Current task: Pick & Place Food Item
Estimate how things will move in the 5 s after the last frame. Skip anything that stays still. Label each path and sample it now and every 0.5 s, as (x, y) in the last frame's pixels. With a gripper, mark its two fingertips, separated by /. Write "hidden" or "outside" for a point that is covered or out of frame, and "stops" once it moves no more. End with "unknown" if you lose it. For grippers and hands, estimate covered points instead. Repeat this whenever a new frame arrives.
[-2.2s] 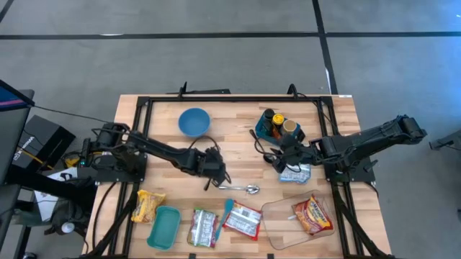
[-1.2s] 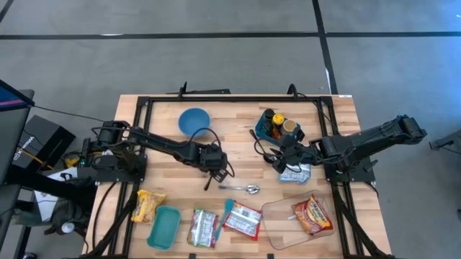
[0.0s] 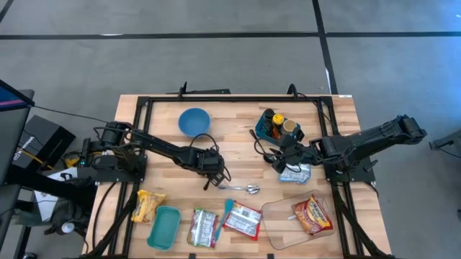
black spoon: (213, 172) (212, 170) (211, 170) (210, 169) (210, 169) (209, 168) (209, 168) (209, 168) (206, 167) (199, 186) (187, 207)
robot's left gripper: (210, 168)/(214, 172) (208, 168)/(211, 170) (207, 167)/(210, 169) (205, 166)/(208, 169) (205, 166)/(208, 169) (207, 167)/(208, 168) (207, 168)/(207, 168) (208, 167)/(208, 167) (208, 165)/(208, 165) (202, 181)/(202, 182) (189, 205)/(189, 206)

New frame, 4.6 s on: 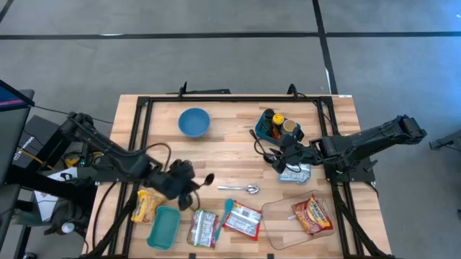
black spoon: (197, 191) (185, 212) (178, 217) (173, 221) (169, 222) stops
robot's left gripper: (199, 187)/(199, 187) (187, 208)/(187, 208) (177, 214)/(177, 215) (173, 221)/(173, 221) (170, 222)/(170, 222) (169, 222)/(169, 223) (169, 224)/(170, 225) (169, 224)/(170, 225) (168, 223)/(171, 226) (171, 222)/(172, 224) (187, 196)/(187, 199)

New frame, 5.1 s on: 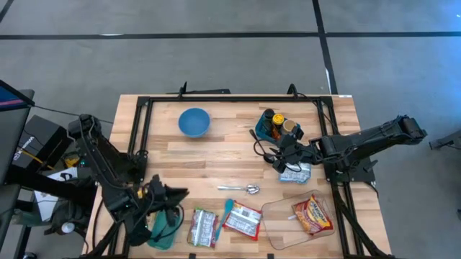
robot's left gripper: (188, 189)/(190, 191) (199, 163)/(201, 165) (221, 167)/(222, 170) (238, 173)/(238, 176) (244, 176)/(245, 179) (248, 180)/(248, 182) (247, 182)/(247, 184) (243, 186)/(243, 188) (240, 184)/(241, 191) stops

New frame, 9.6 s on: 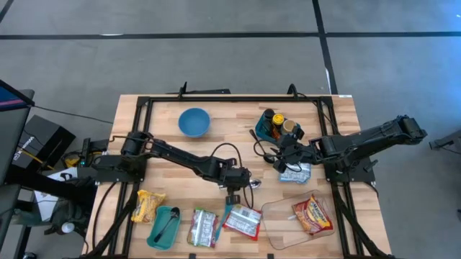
silver spoon: (241, 185) (224, 191) (208, 197) (193, 203) (185, 209) (176, 215) (171, 219) (170, 221) (167, 222) (166, 222) (164, 225)
robot's left gripper: (240, 185)/(240, 185) (235, 190)/(235, 190) (210, 195)/(210, 196) (193, 206)/(193, 207) (183, 217)/(183, 217) (172, 223)/(172, 224) (170, 223)/(170, 224) (170, 223)/(170, 224) (165, 225)/(165, 225) stops

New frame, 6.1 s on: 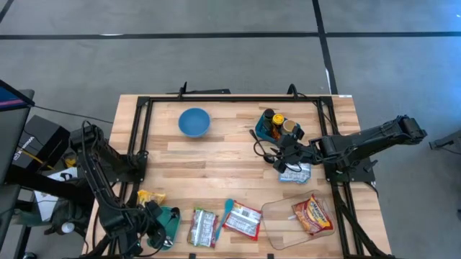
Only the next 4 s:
robot's left gripper: (162, 228)/(162, 228) (155, 226)/(155, 226) (136, 226)/(136, 226) (133, 232)/(133, 232) (134, 226)/(134, 226) (137, 225)/(137, 225) (140, 220)/(140, 220) (146, 217)/(146, 217) (151, 215)/(151, 215)

